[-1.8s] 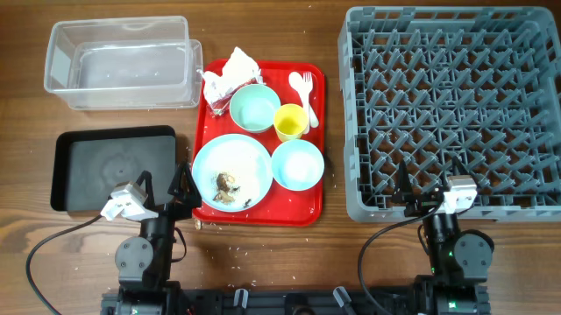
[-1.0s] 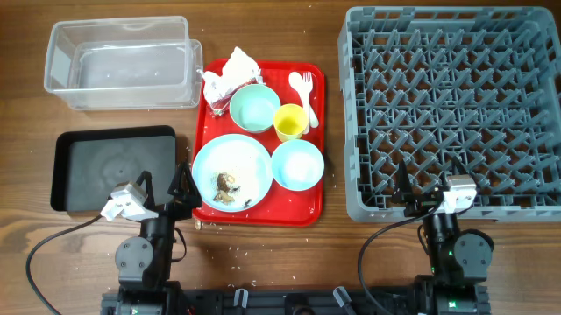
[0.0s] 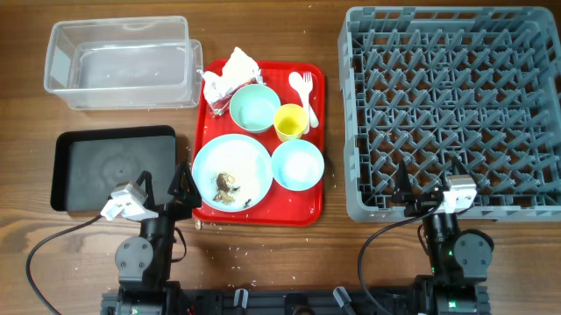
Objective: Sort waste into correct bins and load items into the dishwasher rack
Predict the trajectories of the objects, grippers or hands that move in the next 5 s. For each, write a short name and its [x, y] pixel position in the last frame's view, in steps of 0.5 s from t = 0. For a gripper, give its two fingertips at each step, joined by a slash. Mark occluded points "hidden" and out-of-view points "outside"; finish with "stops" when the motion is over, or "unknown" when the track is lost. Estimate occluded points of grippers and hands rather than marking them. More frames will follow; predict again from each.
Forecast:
robot's left gripper: [148, 172]/[183, 162] [148, 172]/[183, 162] [189, 172]/[218, 176] [209, 175]/[234, 190] [198, 171]/[228, 174] [183, 118]/[220, 100] [189, 60]/[235, 49] [209, 26]/[242, 21] [225, 58]/[248, 54] [222, 77]/[245, 64] [228, 86]/[239, 78]

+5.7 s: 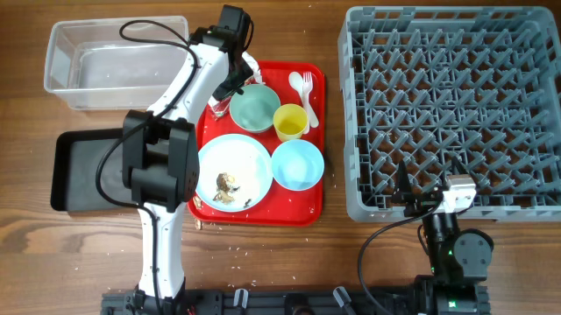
red snack wrapper: [224, 98] [224, 98] [224, 98] [224, 98] [224, 98] [224, 98] [225, 98] [222, 95] [188, 68] [155, 61] [134, 70]
robot's left gripper: [229, 88]/[229, 88] [226, 70]/[226, 70] [184, 38]/[184, 38] [111, 50]/[130, 17] [197, 49]/[228, 36] [214, 76]/[243, 73] [210, 92]/[235, 89] [221, 95]/[221, 95] [220, 54]/[220, 54] [117, 63]/[137, 27] [216, 54]/[243, 42]

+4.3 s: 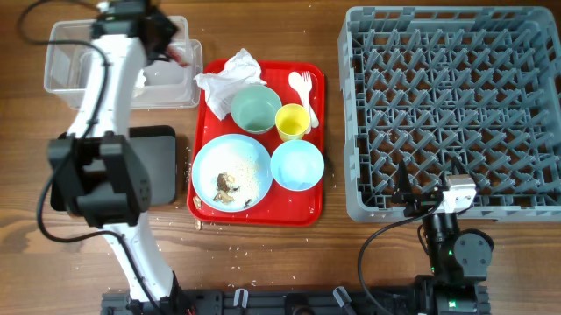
red snack wrapper: [170, 54] [138, 68] [133, 70] [132, 70] [132, 70] [132, 70] hidden hidden hidden [132, 70] [132, 70]
large white napkin: [230, 81] [230, 81] [231, 82] [234, 84] [230, 73] [205, 64] [166, 71] [151, 73] stops
robot's left gripper: [160, 39]/[160, 39] [151, 57]/[174, 30] [228, 76]/[254, 68] [229, 89]/[247, 80] [236, 85]/[236, 85] [190, 32]/[190, 32] [117, 55]/[140, 30] [158, 100]/[183, 81] [101, 140]/[145, 101] [80, 151]/[116, 105] [80, 151]/[116, 105]
robot's right gripper: [403, 162]/[452, 158] [403, 162]/[452, 158] [403, 162]/[452, 158] [403, 162]/[452, 158] [403, 162]/[452, 158] [403, 162]/[452, 158] [403, 162]/[452, 158] [403, 162]/[452, 158] [403, 162]/[452, 158] [403, 162]/[452, 158] [407, 158]/[406, 164]

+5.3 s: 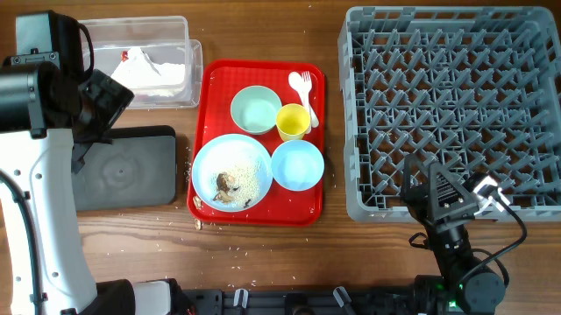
yellow cup: [293, 123] [293, 123] [293, 123] [293, 123] [293, 123] [293, 123] [293, 123] hidden hidden [387, 53] [400, 86]
robot's right gripper: [433, 163]/[411, 156] [425, 135]/[428, 121] [326, 92]/[345, 85] [292, 104]/[340, 97] [279, 101]/[325, 98] [275, 123]/[311, 116] [266, 118]/[290, 111] [269, 130]/[281, 126] [278, 129]/[278, 129] [398, 46]/[398, 47] [426, 82]/[426, 82]

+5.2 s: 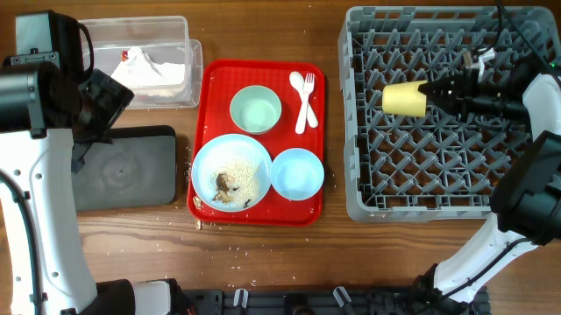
yellow cup: [405, 99] [414, 105] [422, 112] [424, 114] [426, 118] stops
light blue bowl: [297, 174] [297, 174] [297, 174] [297, 174] [297, 174] [297, 174] [297, 174] [301, 177] [343, 156] [397, 124] [399, 136]
robot's right gripper: [420, 89]/[420, 90] [426, 92]/[426, 92] [467, 100]/[474, 110] [411, 80]/[411, 80] [435, 106]/[436, 106] [355, 103]/[378, 107] [270, 165]/[300, 161] [271, 193]/[287, 187] [290, 170]/[290, 170] [411, 105]/[411, 105] [395, 130]/[395, 130]

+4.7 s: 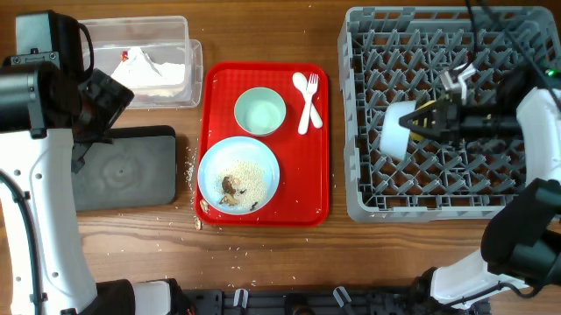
light blue bowl: [398, 129] [400, 141] [417, 174] [417, 174] hidden [417, 174] stops
mint green bowl: [259, 111] [259, 111] [259, 111] [259, 111] [259, 111] hidden hidden [472, 102] [460, 108] [468, 115] [494, 121]
robot's right gripper: [401, 122]/[401, 122] [406, 133]/[407, 135] [455, 127]/[474, 141] [390, 109]/[415, 114] [237, 97]/[269, 86] [227, 120]/[246, 112] [241, 111]/[241, 111] [448, 47]/[448, 48] [456, 99]/[456, 99] [485, 104]/[485, 104] [504, 107]/[504, 107]

